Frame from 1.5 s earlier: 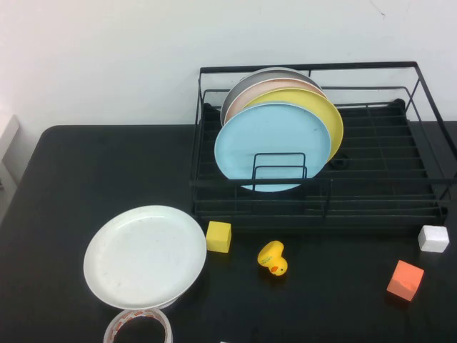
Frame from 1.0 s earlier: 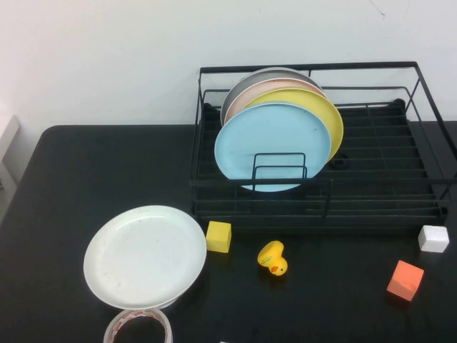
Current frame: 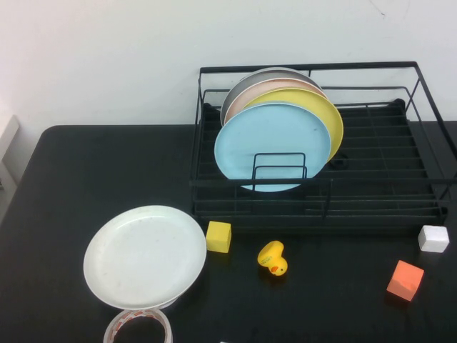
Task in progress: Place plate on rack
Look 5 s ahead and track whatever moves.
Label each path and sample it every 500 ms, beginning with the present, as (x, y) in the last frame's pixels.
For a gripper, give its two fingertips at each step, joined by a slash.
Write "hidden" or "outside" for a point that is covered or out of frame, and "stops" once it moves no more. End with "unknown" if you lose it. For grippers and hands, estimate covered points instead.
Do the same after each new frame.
white plate: (145, 257) (145, 257) (145, 257) (145, 257) (145, 257) (145, 255) (167, 257) (179, 274) (193, 291) (219, 300) (283, 285)
white tape roll: (152, 280) (152, 280) (152, 280) (152, 280) (152, 280) (156, 280) (171, 282) hidden hidden hidden (174, 283)
robot's left gripper: outside (16, 313)/(16, 313) (64, 287)/(78, 295) (54, 283)/(92, 272) (79, 292)/(110, 278) (95, 302)/(123, 286) (121, 287)/(122, 286) (114, 261)/(114, 261) (109, 252)/(110, 251) (146, 299)/(147, 299) (207, 266)/(207, 266)

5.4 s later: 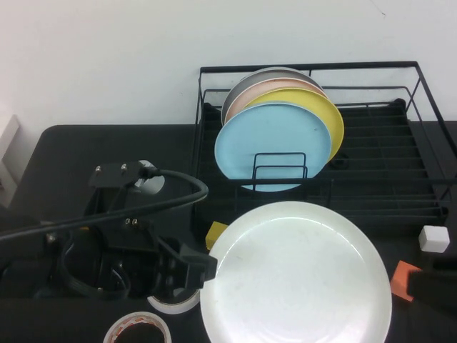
white plate: (296, 286) (299, 290) (301, 281) (300, 242) (294, 188) (287, 135) (286, 118) (282, 144) (281, 160) stops
robot's left gripper: (213, 266)/(213, 266) (216, 265)/(217, 265) (209, 267)/(234, 273) (149, 249)/(157, 253) (57, 327)/(57, 327) outside outside outside outside outside outside
robot's right gripper: (406, 283)/(430, 272) (342, 280)/(358, 271) (335, 270)/(339, 268) (337, 147)/(341, 140) (328, 29)/(331, 19) (302, 74)/(303, 65) (301, 90)/(302, 82) (301, 96)/(303, 86) (326, 45)/(340, 20) (439, 9)/(440, 9) outside

